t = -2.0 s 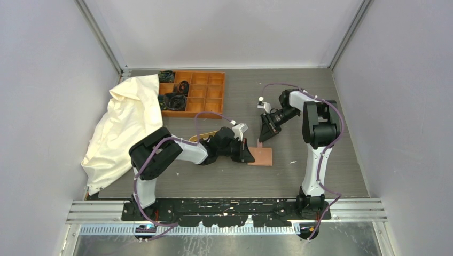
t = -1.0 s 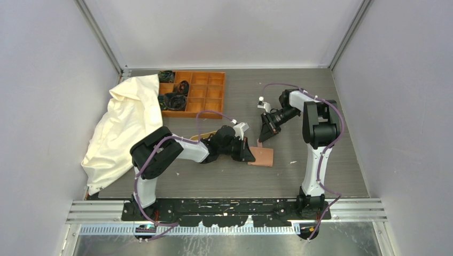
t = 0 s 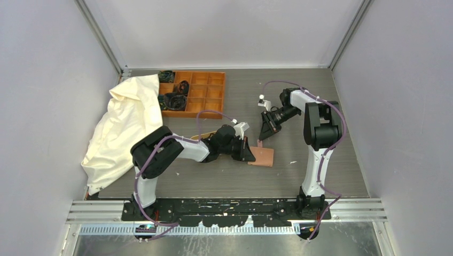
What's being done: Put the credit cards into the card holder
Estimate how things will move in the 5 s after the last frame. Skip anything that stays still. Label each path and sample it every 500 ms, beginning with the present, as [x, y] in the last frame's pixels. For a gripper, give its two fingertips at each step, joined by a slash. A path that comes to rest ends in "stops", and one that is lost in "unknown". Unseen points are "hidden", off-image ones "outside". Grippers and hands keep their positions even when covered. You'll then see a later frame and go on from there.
robot's right gripper: [260, 139]/[261, 139] [260, 141]/[260, 140] [258, 141]/[259, 141] [258, 141]/[259, 141] [259, 140]/[260, 140] [258, 139]/[259, 139] [259, 139]/[259, 139] [264, 146]/[264, 146] [264, 152]/[264, 152] [265, 155]/[265, 155] [266, 157]/[266, 157]

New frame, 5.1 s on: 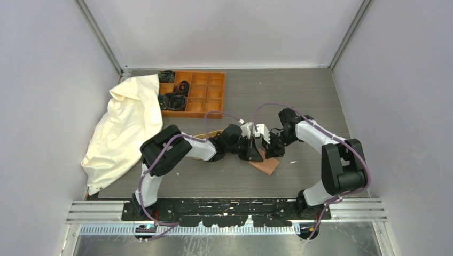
robot's right gripper: [266, 157]/[266, 157] [266, 158]/[266, 158] [266, 159]/[266, 159] [265, 159]/[265, 159] [266, 161]/[266, 161] [265, 162]/[265, 162] [266, 166]/[266, 166] stops

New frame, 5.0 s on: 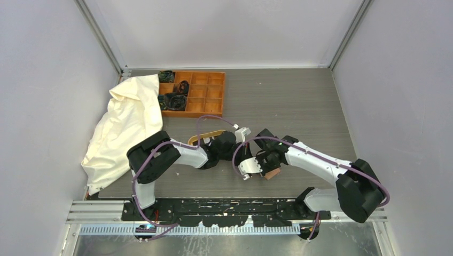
brown leather card holder: [266, 166] [266, 166] [269, 167] [277, 162] [286, 154] [289, 152] [292, 150] [292, 150] [293, 150] [293, 153] [286, 154]
robot's left gripper: [257, 166]/[258, 166] [255, 168]/[255, 168] [259, 177]/[260, 177] [270, 171]/[270, 171] [281, 157]/[282, 157] [285, 153]/[285, 153] [280, 154]/[280, 154] [267, 157]/[268, 157] [263, 159]/[264, 159] [265, 158]/[266, 158] [260, 155]/[261, 156]
robot's right gripper: [269, 168]/[269, 168] [268, 167]/[268, 167] [268, 166]/[268, 166] [276, 164]/[276, 164] [287, 151]/[287, 151] [294, 148]/[294, 148] [294, 148]/[294, 148] [294, 150]/[294, 150] [292, 150]/[292, 150] [296, 151]/[296, 151] [287, 148]/[287, 148]

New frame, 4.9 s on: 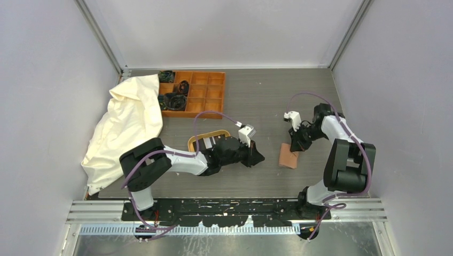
brown leather card holder: [289, 156] [263, 146] stops
robot's left gripper: [263, 156]/[264, 157] [244, 147]/[245, 148] [249, 152]/[250, 153] [251, 145]/[254, 158] [258, 147]/[257, 159] [258, 150]/[257, 160] [256, 152]/[255, 161] [256, 151]/[255, 159] [257, 151]/[256, 158] stops
robot's right gripper: [290, 150]/[290, 150] [264, 130]/[264, 130] [262, 133]/[262, 133] [268, 128]/[277, 114] [269, 129]/[274, 124] [269, 129]/[273, 127] [270, 128]/[271, 127] stops

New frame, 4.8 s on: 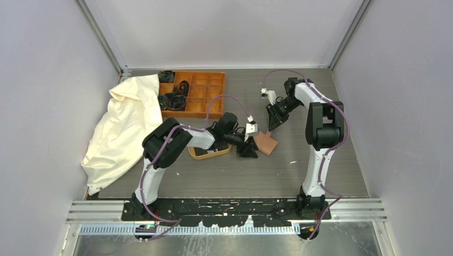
robot's left gripper: [258, 150]/[258, 156] [258, 150]/[258, 156] [257, 150]/[258, 156] [258, 148]/[258, 153] [258, 148]/[259, 153] [258, 149]/[258, 153] [257, 151]/[257, 155] [253, 144]/[253, 148] [251, 142]/[252, 146] [242, 138]/[243, 142] [239, 135]/[240, 139]
robot's right gripper: [269, 130]/[270, 130] [269, 129]/[270, 129] [269, 129]/[269, 129] [269, 137]/[269, 137] [267, 138]/[267, 138] stops

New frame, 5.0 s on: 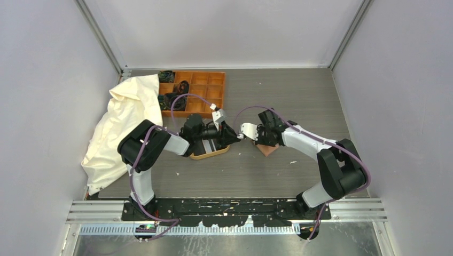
robot's left gripper: [239, 135]/[240, 139] [239, 135]/[240, 139] [239, 134]/[240, 138] [239, 135]/[240, 139] [251, 149]/[251, 156] [255, 152]/[255, 157] [247, 143]/[250, 150] [243, 124]/[246, 127] [241, 131]/[243, 133] [249, 138]/[251, 140] [242, 144]/[246, 147]
robot's right gripper: [267, 142]/[267, 142] [266, 144]/[266, 144] [267, 144]/[268, 141] [266, 144]/[272, 137] [270, 128]/[276, 123] [277, 135]/[280, 134] [275, 132]/[286, 122] [277, 139]/[279, 136] [274, 161]/[274, 160] [274, 146]/[274, 146] [277, 133]/[284, 121]

